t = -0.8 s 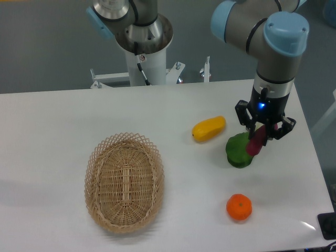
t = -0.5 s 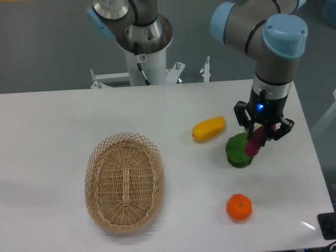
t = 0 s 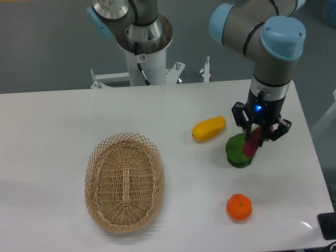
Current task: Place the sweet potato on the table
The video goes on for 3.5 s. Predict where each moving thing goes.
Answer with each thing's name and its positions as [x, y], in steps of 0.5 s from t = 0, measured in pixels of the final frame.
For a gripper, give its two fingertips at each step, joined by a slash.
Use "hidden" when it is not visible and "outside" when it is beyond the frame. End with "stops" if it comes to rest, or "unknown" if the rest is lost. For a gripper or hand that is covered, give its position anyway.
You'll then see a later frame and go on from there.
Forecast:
purple sweet potato: [255, 141] [237, 156] [209, 186] [194, 197] [191, 198] [192, 196] [193, 194] [193, 194]
gripper: [257, 143]/[249, 139] [240, 155]/[232, 152] [212, 187]/[203, 185] [196, 195]/[188, 193] [196, 197]/[188, 194] [205, 198]/[181, 191] [216, 197]/[186, 190] [263, 176]/[229, 172]

